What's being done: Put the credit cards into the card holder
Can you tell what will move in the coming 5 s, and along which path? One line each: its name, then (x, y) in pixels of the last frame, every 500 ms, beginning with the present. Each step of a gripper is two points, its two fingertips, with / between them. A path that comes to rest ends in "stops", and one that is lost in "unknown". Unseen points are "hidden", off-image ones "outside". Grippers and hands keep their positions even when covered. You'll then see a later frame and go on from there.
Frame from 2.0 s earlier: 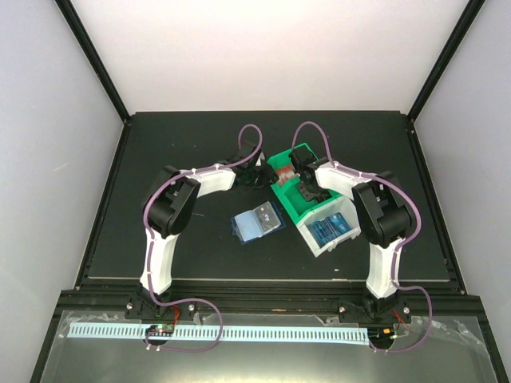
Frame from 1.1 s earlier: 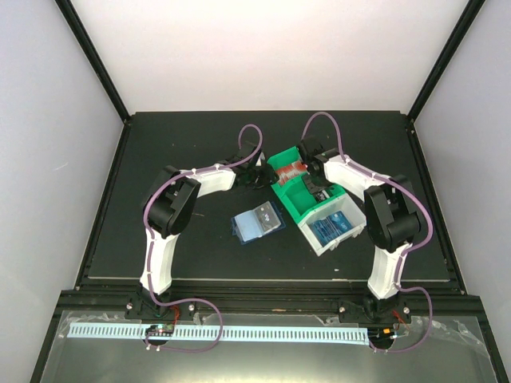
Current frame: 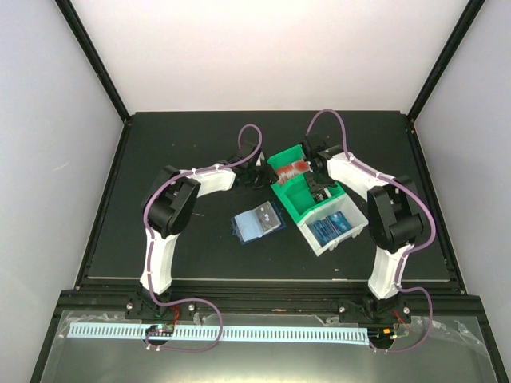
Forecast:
left gripper: (279, 176)/(275, 183) (278, 176)/(274, 183) (278, 176)/(274, 183) (282, 177)/(278, 184) (289, 179)/(285, 187) (304, 188)/(301, 196) (314, 191)/(311, 199) stops
right gripper: (313, 191)/(327, 194) (314, 190)/(328, 193) (315, 188)/(328, 192) (317, 187)/(327, 195) (318, 187)/(326, 198) (315, 190)/(322, 200) (314, 192)/(318, 203) (313, 192)/(317, 203) (313, 192)/(316, 203) (311, 196)/(315, 204) (306, 204)/(315, 204)

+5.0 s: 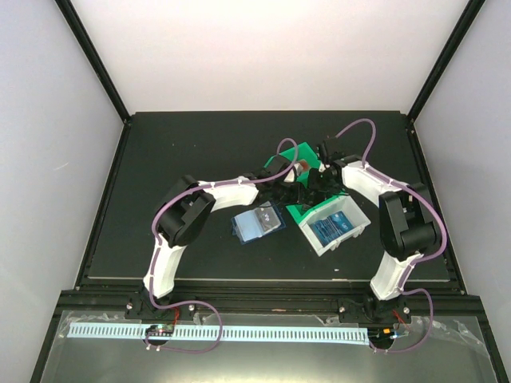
green and white card bin: (316, 197) (316, 197) (315, 197) (314, 197) (310, 200) (307, 202) (305, 202) (304, 201) (305, 200) stops
black credit card: hidden hidden (318, 197) (316, 197) (311, 200) (306, 203) (305, 205) (305, 204) (304, 203) (303, 200) (303, 198)
left gripper: (312, 191)/(310, 199) (299, 178)/(296, 186) (285, 164)/(282, 173) (277, 159)/(273, 169) (268, 169)/(264, 178) (260, 178)/(255, 186) (258, 182)/(254, 190) stops
right gripper: (306, 204)/(315, 204) (305, 206)/(317, 203) (305, 207)/(319, 201) (305, 207)/(318, 201) (302, 207)/(314, 204) (299, 208)/(311, 207) (295, 208)/(308, 207) (298, 207)/(310, 206) stops

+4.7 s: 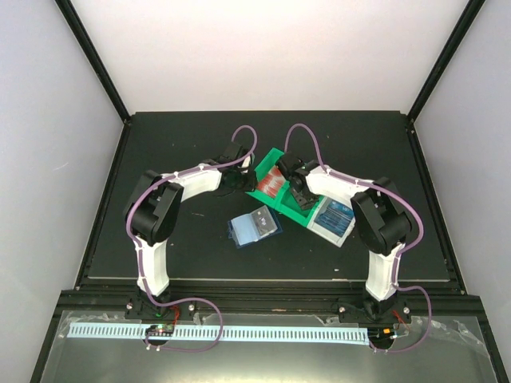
green and white card bin: (305, 196) (305, 196) (305, 194) (304, 190) (304, 188) (304, 187) (304, 184) stops
right gripper: (302, 207)/(312, 204) (302, 207)/(312, 204) (302, 205)/(311, 202) (303, 201)/(311, 199) (303, 201)/(311, 198) (303, 199)/(311, 198) (302, 197)/(311, 197) stops

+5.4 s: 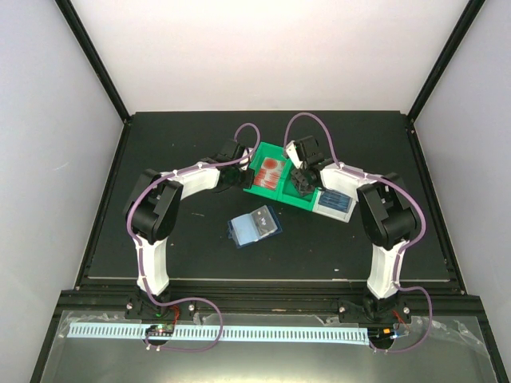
black credit card: (302, 184) (301, 184) (302, 183) (302, 171) (295, 156) (272, 213) (262, 221) (258, 224) (254, 225) stops
left gripper: (254, 180)/(249, 188) (254, 180)/(249, 188) (255, 180)/(250, 188) (256, 177)/(252, 185) (252, 178)/(248, 189) (237, 211)/(234, 221) (242, 220)/(237, 228) stops
right gripper: (301, 194)/(309, 191) (304, 194)/(310, 191) (306, 190)/(312, 188) (306, 175)/(311, 175) (295, 157)/(298, 162) (274, 212)/(278, 218) (262, 220)/(266, 224) (256, 224)/(260, 228) (251, 224)/(255, 228) stops

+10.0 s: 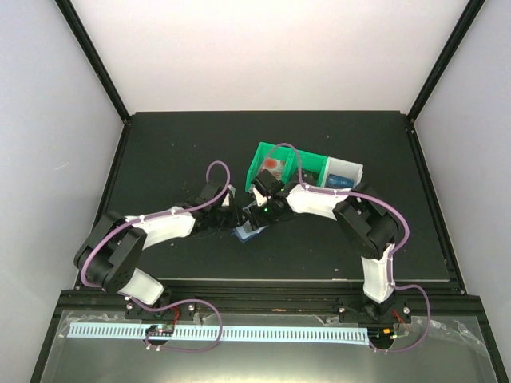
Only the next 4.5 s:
green and white card bin: (304, 180) (304, 180) (304, 180) (304, 180) (304, 180) (303, 180) (300, 183) (297, 185) (289, 185) (297, 177)
left gripper: (248, 217)/(243, 225) (256, 213)/(251, 220) (267, 211)/(261, 217) (269, 208)/(263, 215) (254, 201)/(252, 212) (247, 200)/(245, 212) (251, 202)/(248, 212) (255, 203)/(251, 211) (270, 193)/(265, 199) (279, 180)/(274, 187)
right gripper: (247, 218)/(253, 229) (259, 209)/(264, 222) (274, 205)/(278, 218) (298, 199)/(300, 212) (329, 187)/(331, 197) (345, 188)/(350, 197) (341, 195)/(344, 204) (336, 200)/(338, 210) (324, 192)/(324, 202) (318, 174)/(321, 186)

